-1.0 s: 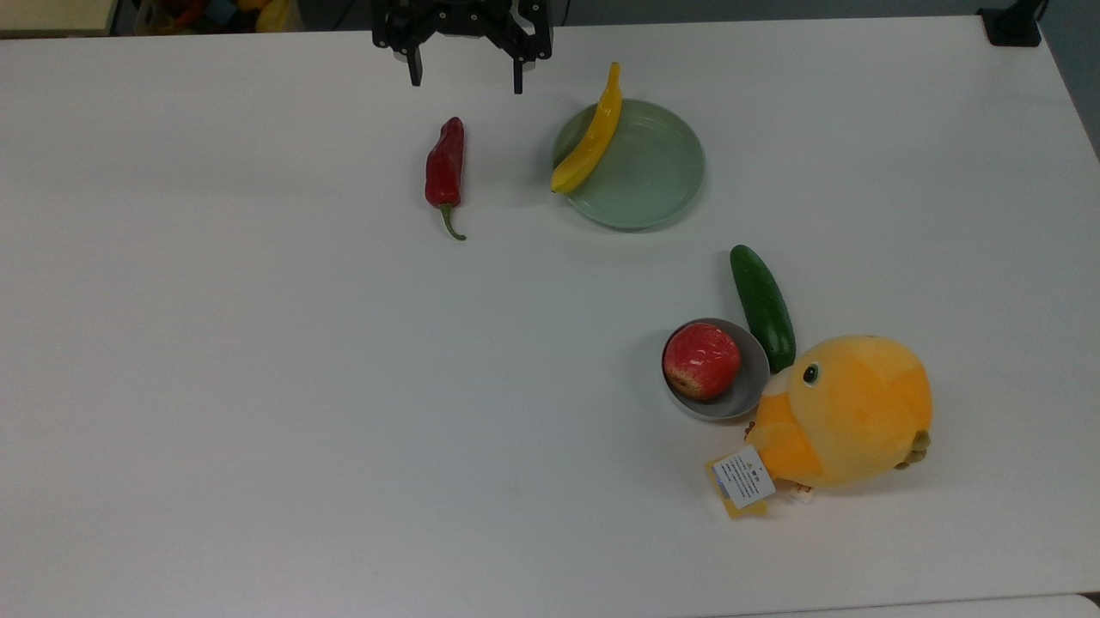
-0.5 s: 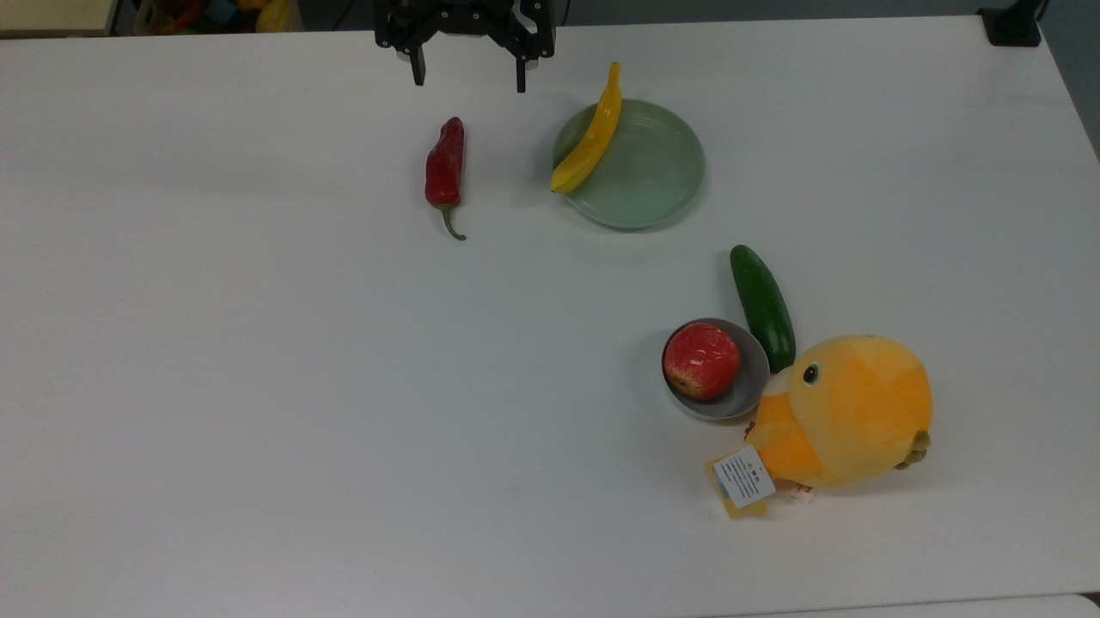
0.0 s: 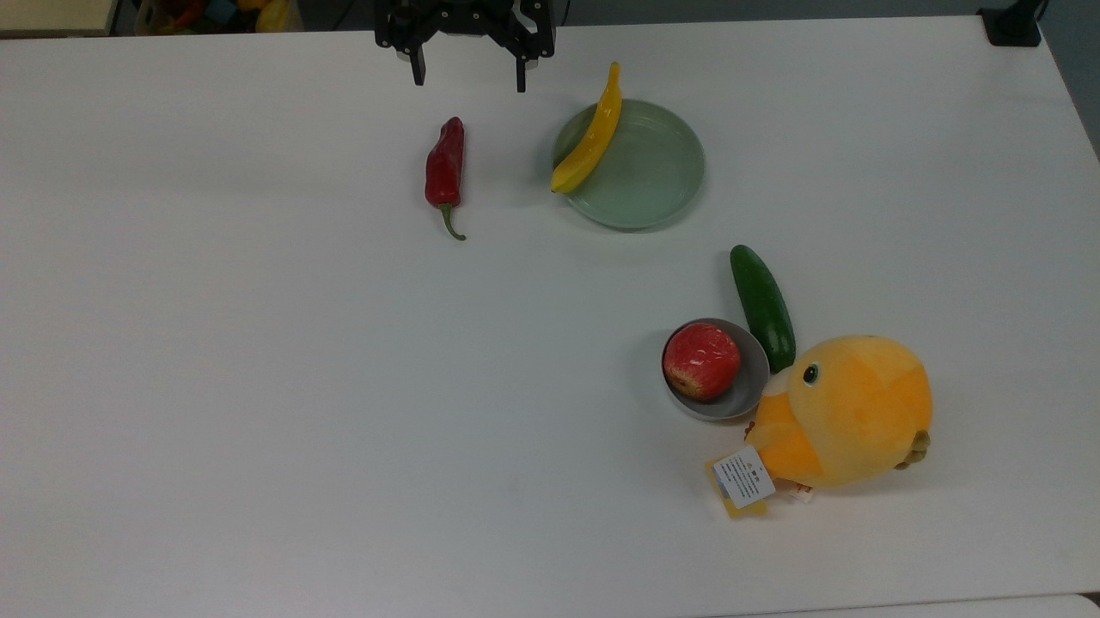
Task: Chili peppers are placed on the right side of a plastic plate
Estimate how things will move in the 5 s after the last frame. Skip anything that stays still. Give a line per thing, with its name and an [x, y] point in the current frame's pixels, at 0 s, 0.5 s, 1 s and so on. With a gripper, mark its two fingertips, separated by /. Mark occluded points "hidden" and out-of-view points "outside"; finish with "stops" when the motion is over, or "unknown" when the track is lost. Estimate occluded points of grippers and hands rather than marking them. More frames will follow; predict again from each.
red chili pepper: [445, 173] [445, 173] [445, 173] [445, 173] [445, 173] [445, 173] [445, 173] [445, 173] [445, 172] [450, 169] [479, 161]
gripper: [425, 86]/[518, 89] [425, 86]/[518, 88] [430, 95]/[518, 96] [426, 81]/[505, 84] [401, 116]/[476, 120] [387, 141]/[459, 145] [381, 150]/[451, 153] [391, 161]/[460, 162] [422, 179]/[468, 178] [436, 180]/[458, 180] [484, 175]/[494, 174]

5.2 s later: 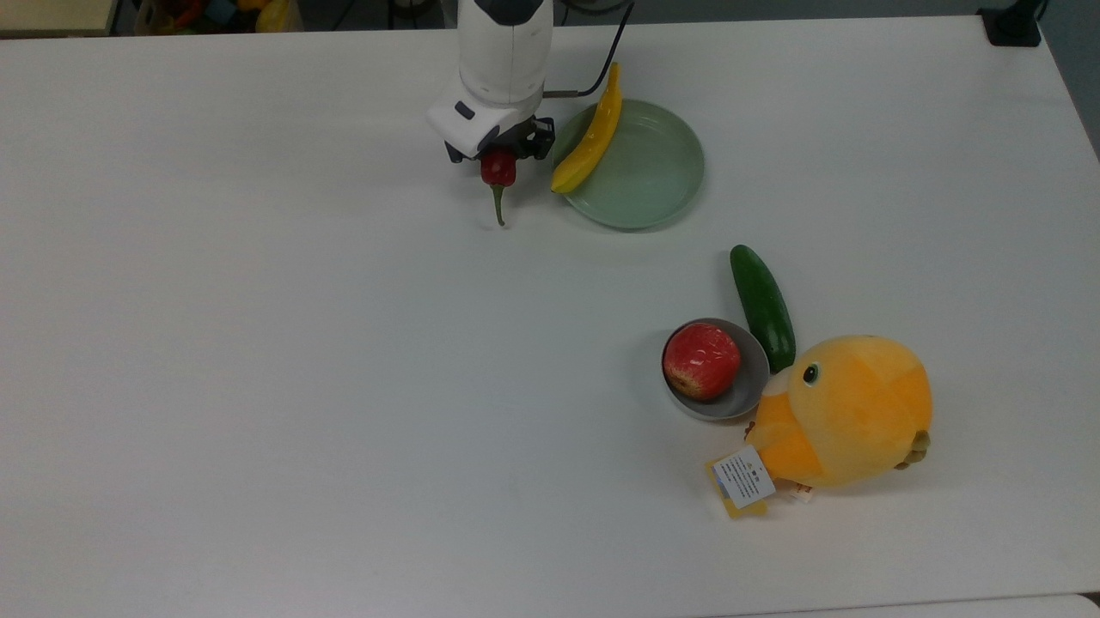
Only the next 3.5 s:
gripper: [497, 167]/[506, 166] [482, 161]/[526, 158] [488, 158]/[545, 156] [486, 147]/[545, 145] [474, 116]/[556, 116] [470, 90]/[560, 91] [440, 57]/[534, 62] [413, 42]/[508, 50]

